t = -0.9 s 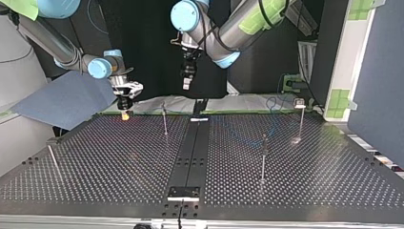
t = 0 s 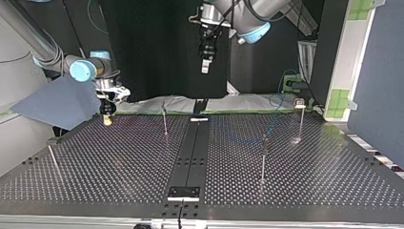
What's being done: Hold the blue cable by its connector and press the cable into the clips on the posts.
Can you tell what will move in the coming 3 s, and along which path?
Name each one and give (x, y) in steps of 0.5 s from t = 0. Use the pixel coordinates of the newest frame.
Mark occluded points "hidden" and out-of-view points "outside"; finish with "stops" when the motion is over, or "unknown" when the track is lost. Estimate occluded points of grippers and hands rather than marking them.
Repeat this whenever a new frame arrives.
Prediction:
blue cable with connector: (217, 127) (211, 126) stops
robot's left gripper: (205, 69) (217, 59) (220, 57) stops
robot's right gripper: (111, 119) (96, 131) stops

